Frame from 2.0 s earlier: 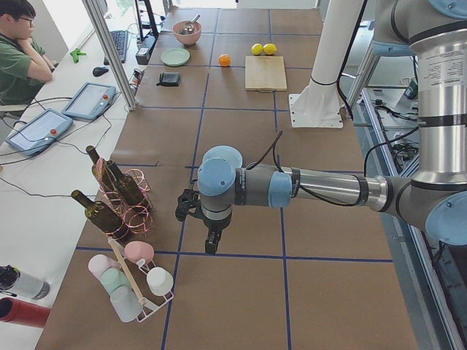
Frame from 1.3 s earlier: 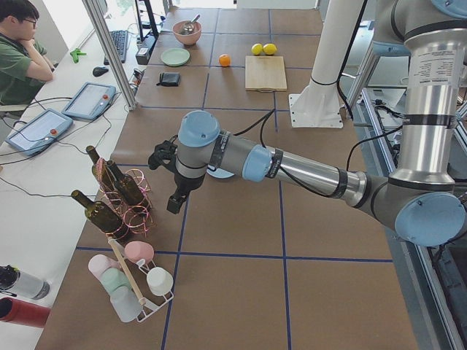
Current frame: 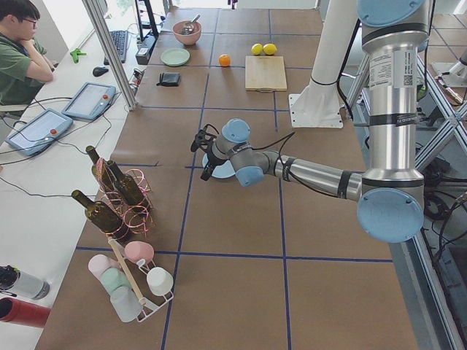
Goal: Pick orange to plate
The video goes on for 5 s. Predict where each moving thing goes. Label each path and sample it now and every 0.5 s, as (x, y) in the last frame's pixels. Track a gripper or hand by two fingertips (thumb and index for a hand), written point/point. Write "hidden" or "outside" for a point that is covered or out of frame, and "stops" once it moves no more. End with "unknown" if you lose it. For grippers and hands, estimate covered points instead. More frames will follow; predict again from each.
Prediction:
light blue plate: (223, 162) (222, 162) (221, 155) (220, 144) (220, 133) (221, 117) (221, 107) stops
person's hand: (20, 42)/(28, 39) (20, 41)/(25, 37) (19, 41)/(22, 37) (17, 41)/(19, 37) stops
robot's left gripper: (202, 177)/(212, 160) (222, 182)/(224, 166) (226, 183)/(226, 173) (226, 175)/(226, 174) (220, 144)/(220, 143) (222, 118)/(222, 118) (224, 120)/(223, 116) (216, 120)/(220, 108) (183, 144)/(196, 133) (176, 207)/(191, 188) (211, 245)/(220, 220)

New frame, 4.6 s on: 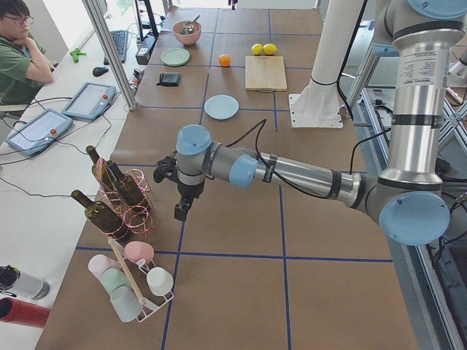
orange: (225, 61) (225, 61) (225, 61) (225, 61) (225, 61) (225, 61) (221, 68) (218, 76) (217, 84) (218, 92) (220, 100)
robot's left gripper: (186, 222)/(198, 202) (214, 249)/(223, 224) stops
robot's right gripper: (233, 12)/(229, 8) (232, 12)/(228, 8) (228, 21)/(225, 17) (223, 46)/(221, 40) (222, 61)/(221, 53) (225, 66)/(223, 58) (224, 68)/(222, 60) (219, 75)/(218, 68) (213, 97)/(214, 89) (216, 110)/(218, 102) (219, 113)/(221, 103)

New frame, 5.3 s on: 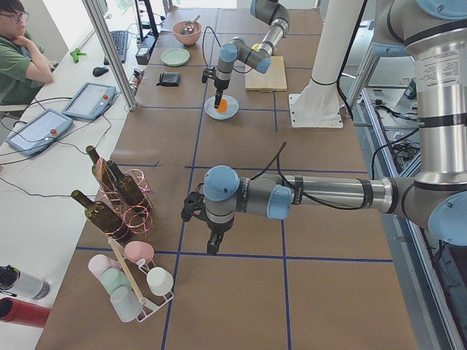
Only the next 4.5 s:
robot's right gripper: (216, 109)/(218, 99) (205, 83)/(206, 74) (208, 52)/(205, 44) (216, 29)/(211, 22) (230, 15)/(227, 9) (240, 14)/(238, 8) stops

